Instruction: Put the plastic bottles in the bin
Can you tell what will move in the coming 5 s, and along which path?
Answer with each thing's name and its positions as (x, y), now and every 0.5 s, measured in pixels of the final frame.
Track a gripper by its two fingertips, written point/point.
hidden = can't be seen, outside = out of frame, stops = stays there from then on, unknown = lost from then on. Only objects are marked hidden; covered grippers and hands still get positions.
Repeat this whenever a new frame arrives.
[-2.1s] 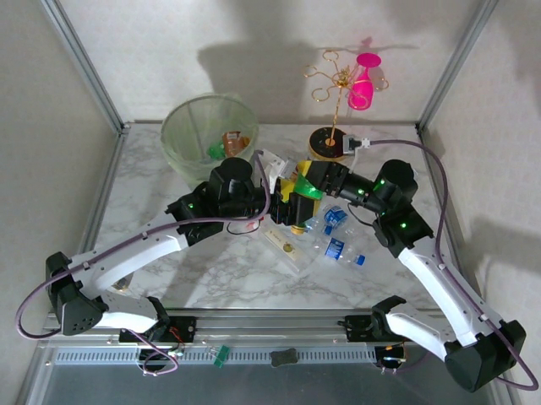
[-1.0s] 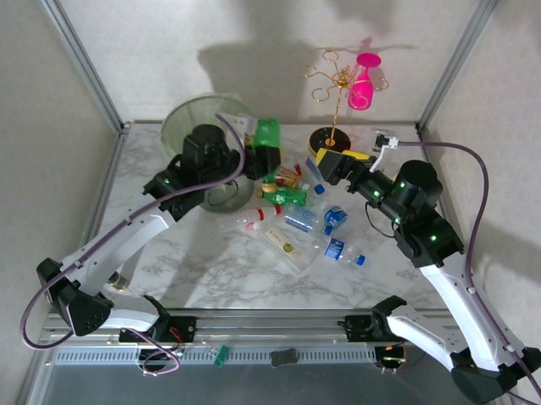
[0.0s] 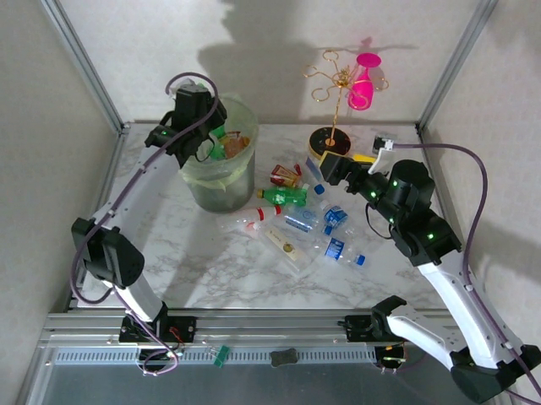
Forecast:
green plastic bottle: (213, 128) (211, 143) (213, 152) stops
robot's left gripper: (202, 115)/(216, 107) (200, 135)/(214, 127) (207, 149)/(223, 142) (200, 136)/(219, 128) (204, 144)/(222, 136) (204, 141)/(228, 131) (203, 131)/(215, 125) (201, 136)/(218, 129) (196, 151)/(212, 148) (193, 156)/(210, 155) (193, 158)/(210, 156)
robot's right gripper: (325, 154)/(353, 157) (322, 157)/(350, 160) (320, 160)/(348, 164) (320, 160)/(348, 164) (320, 160)/(348, 163) (321, 161)/(349, 164) (322, 162)/(350, 165) (285, 204)/(313, 200) (271, 244)/(296, 230) (276, 252)/(295, 238) (274, 253)/(285, 244)

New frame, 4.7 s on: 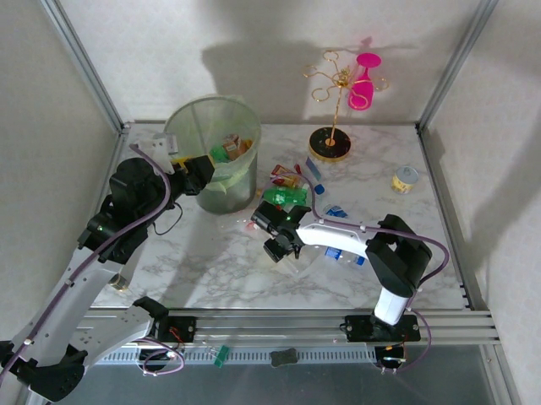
clear square bottle with cream label: (281, 248) (270, 248) (270, 226) (270, 204) (268, 198) (264, 202) (248, 165) (228, 118) (219, 118) (221, 136) (220, 143)
robot's left gripper: (194, 158)/(210, 156) (193, 158)/(210, 156) (206, 157)/(221, 156) (238, 163)/(248, 171) (252, 177)/(256, 191) (263, 187)/(263, 198) (263, 175)/(267, 185) (218, 102)/(229, 101) (206, 107)/(216, 96) (208, 131)/(216, 117) (205, 141)/(214, 124)
robot's right gripper: (276, 252)/(289, 242) (268, 252)/(280, 242) (266, 218)/(277, 209) (270, 206)/(277, 196) (270, 205)/(276, 196) (266, 212)/(269, 202) (265, 211)/(275, 194) (296, 187)/(319, 175) (295, 188)/(320, 177) (292, 188)/(317, 178) (290, 189)/(316, 179)

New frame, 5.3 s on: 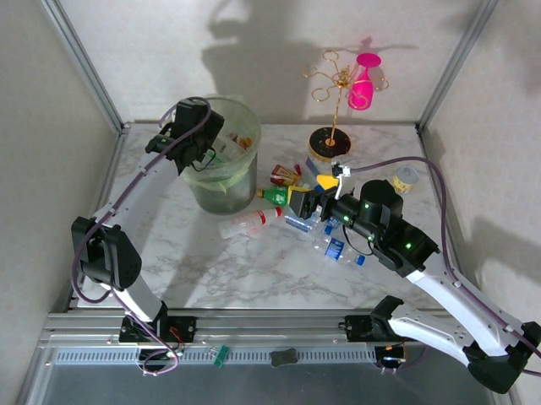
clear square bottle with cream label: (220, 145) (214, 149) (212, 153) stops
Pepsi bottle with blue cap: (338, 250) (338, 250) (338, 250) (338, 250) (338, 250) (338, 250) (338, 250) (338, 251) (337, 261) stops
robot's left gripper: (202, 144)/(215, 121) (188, 128)/(200, 104) (212, 133)/(219, 123) (217, 146)/(224, 137) (216, 122)/(230, 112) (210, 152)/(223, 151) (210, 178)/(224, 176) (211, 184)/(225, 182) (214, 185)/(228, 183) stops
robot's right gripper: (290, 189)/(316, 178) (290, 189)/(316, 179) (293, 186)/(320, 177) (294, 187)/(321, 178) (301, 182)/(331, 177) (296, 206)/(325, 201) (291, 224)/(320, 216) (309, 238)/(338, 233) (298, 254)/(327, 248) (303, 228)/(329, 235) (329, 253)/(354, 270)

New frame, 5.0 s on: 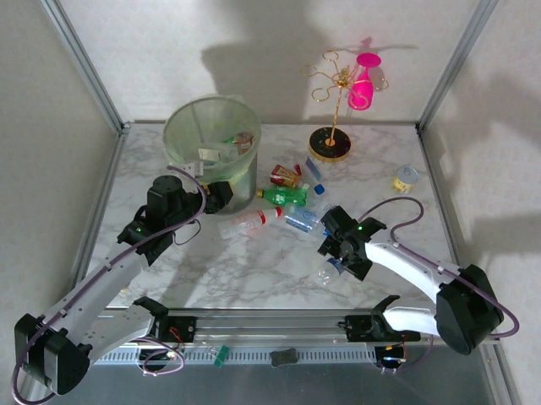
Pepsi bottle with blue cap: (337, 264) (342, 265) (350, 259) (351, 235) (315, 213) (281, 196) (270, 200) (268, 201) (251, 171) (229, 131) (218, 115)
robot's left gripper: (217, 186)/(230, 184) (216, 186)/(230, 185) (216, 187)/(230, 185) (218, 187)/(231, 186) (219, 169)/(233, 169) (243, 168)/(253, 176) (258, 171)/(270, 178) (268, 169)/(274, 173) (255, 149)/(262, 151) (203, 100)/(212, 98) (188, 92)/(194, 86)
robot's right gripper: (329, 254)/(354, 270) (335, 264)/(352, 278) (344, 259)/(355, 270) (344, 223)/(355, 231) (288, 203)/(299, 202) (271, 201)/(280, 194) (257, 209)/(265, 202) (256, 209)/(265, 200) (258, 201)/(282, 187) (267, 199)/(293, 186) (270, 201)/(297, 189)

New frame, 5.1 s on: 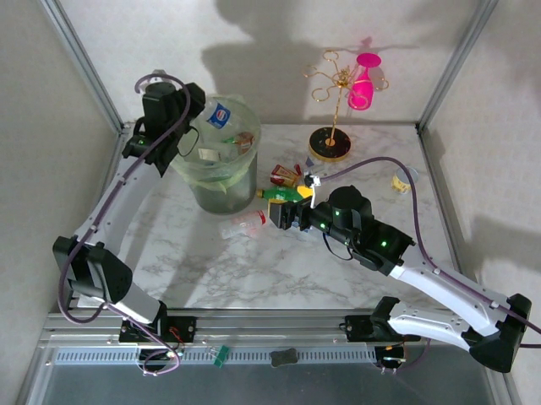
Pepsi bottle with blue cap: (216, 115) (229, 126) (232, 131) (230, 131) (227, 131) stops
blue-label bottle with white cap: hidden hidden hidden hidden hidden (339, 221) (339, 221) (341, 222) (343, 220) (344, 215) (334, 197)
robot's left gripper: (191, 96)/(197, 90) (207, 112)/(212, 105) (210, 122)/(218, 112) (201, 123)/(214, 109) (209, 115)/(222, 107) (218, 148)/(232, 147) (220, 172)/(235, 172) (222, 175)/(236, 175) (222, 177)/(237, 177) (222, 178)/(237, 178) (234, 167)/(247, 166)
robot's right gripper: (270, 202)/(297, 190) (272, 200)/(299, 189) (277, 199)/(305, 188) (279, 197)/(307, 186) (285, 197)/(315, 191) (311, 195)/(341, 198) (324, 207)/(353, 211) (328, 216)/(355, 222) (332, 224)/(352, 230) (334, 217)/(349, 223) (325, 193)/(340, 195)

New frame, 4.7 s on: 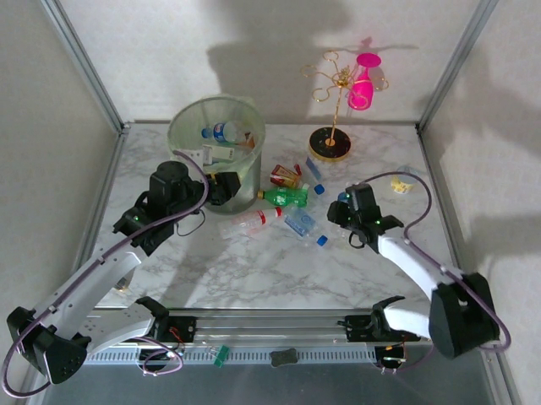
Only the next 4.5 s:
blue-label bottle with white cap: (345, 213) (327, 187) (298, 191) (293, 193) (293, 192) (291, 195) (272, 169) (226, 132) (211, 132) (216, 143)
robot's left gripper: (224, 175)/(239, 174) (243, 158)/(256, 158) (278, 167)/(291, 169) (284, 167)/(292, 168) (285, 166)/(290, 167) (285, 165)/(291, 167) (257, 134)/(263, 134) (201, 106)/(207, 103) (186, 116)/(191, 110) (194, 131)/(200, 122)
robot's right gripper: (334, 211)/(349, 216) (313, 192)/(327, 192) (283, 199)/(296, 193) (278, 204)/(289, 197) (277, 203)/(289, 196) (275, 205)/(286, 197) (273, 204)/(293, 192) (278, 201)/(300, 189) (281, 199)/(306, 188) (281, 199)/(307, 188)

